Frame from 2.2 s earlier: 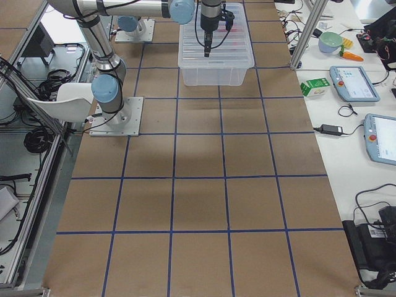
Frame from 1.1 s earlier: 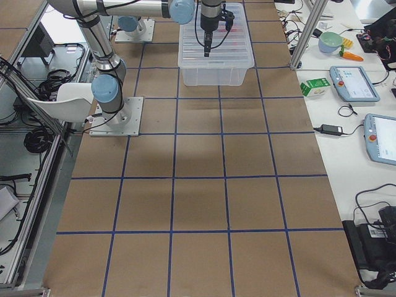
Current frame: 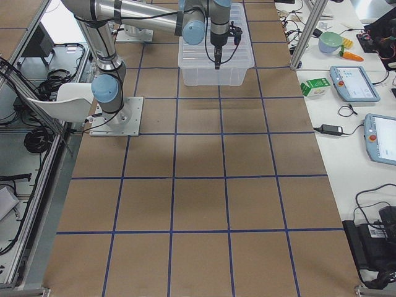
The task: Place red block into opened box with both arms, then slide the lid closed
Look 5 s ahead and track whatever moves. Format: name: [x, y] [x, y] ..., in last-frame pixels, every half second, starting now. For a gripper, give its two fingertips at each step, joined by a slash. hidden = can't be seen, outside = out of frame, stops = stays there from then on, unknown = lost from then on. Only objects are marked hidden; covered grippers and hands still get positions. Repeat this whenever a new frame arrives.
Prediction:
clear plastic box lid: [215, 35] [215, 35] [215, 35] [215, 35] [215, 35] [215, 35] [215, 36] [216, 38] [216, 42] [217, 47] [217, 50]
robot's left gripper: outside outside [213, 1]/[207, 5] [212, 6]/[206, 10] [212, 10]/[206, 14] [212, 12]/[206, 16] [211, 14]/[208, 15] [213, 9]/[211, 11] outside/[215, 1] outside outside
robot's right gripper: [218, 56]/[217, 69] [220, 60]/[219, 72] [219, 62]/[219, 74] [219, 63]/[219, 76] [219, 64]/[219, 77] [219, 65]/[219, 78] [220, 67]/[220, 79] [220, 69]/[221, 82] [221, 76]/[222, 89] [221, 81]/[223, 95] [222, 83]/[224, 97]

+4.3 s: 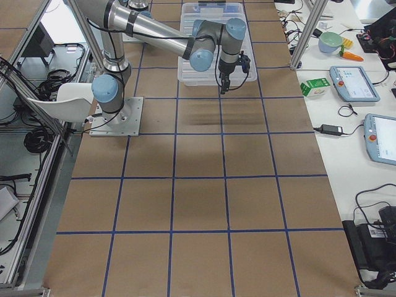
clear plastic box lid: [217, 46] [217, 49] [217, 52] [217, 54] [217, 57] stops
red block: hidden hidden [218, 2] [216, 7] [212, 15] [210, 20] hidden hidden hidden hidden hidden
robot's left gripper: outside outside outside [212, 8]/[211, 11] [209, 15]/[208, 17] [208, 19]/[207, 21] [208, 22]/[207, 24] [209, 22]/[208, 25] [210, 19]/[208, 25] [215, 9]/[213, 16] outside
robot's right gripper: [221, 80]/[222, 93] [222, 82]/[224, 96] [222, 86]/[224, 100] [222, 90]/[225, 104] [222, 93]/[225, 107] [222, 93]/[225, 107] [222, 91]/[225, 105] [223, 82]/[227, 96] [221, 68]/[223, 83] [219, 50]/[220, 63] [218, 47]/[220, 60]

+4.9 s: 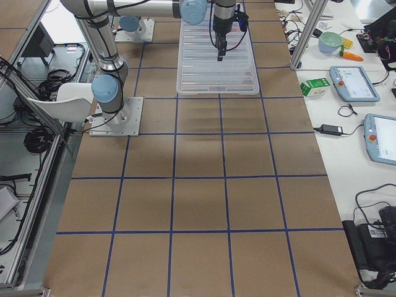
clear plastic box lid: [217, 58] [217, 58] [217, 58] [217, 58] [217, 58] [217, 58] [217, 58] [217, 57] [217, 57] [217, 52] [217, 46]
robot's left gripper: outside/[214, 3] outside outside stops
robot's right gripper: [218, 48]/[220, 60] [217, 47]/[219, 59] [218, 52]/[219, 65] [221, 71]/[224, 86] [224, 89]/[228, 105] [221, 96]/[224, 112] [220, 99]/[223, 115] [220, 98]/[222, 114] [220, 96]/[222, 112] [219, 91]/[220, 107] [219, 84]/[219, 98]

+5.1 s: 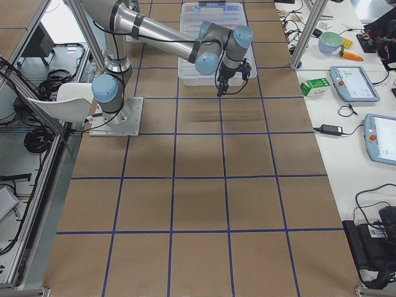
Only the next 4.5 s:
clear plastic box lid: [217, 44] [216, 41] [216, 38] [215, 35] stops
robot's right gripper: [219, 82]/[219, 95] [220, 76]/[219, 89] [220, 73]/[218, 86] [220, 71]/[218, 84] [220, 71]/[218, 84] [224, 66]/[222, 79] [218, 47]/[216, 61] [207, 42]/[205, 54] stops

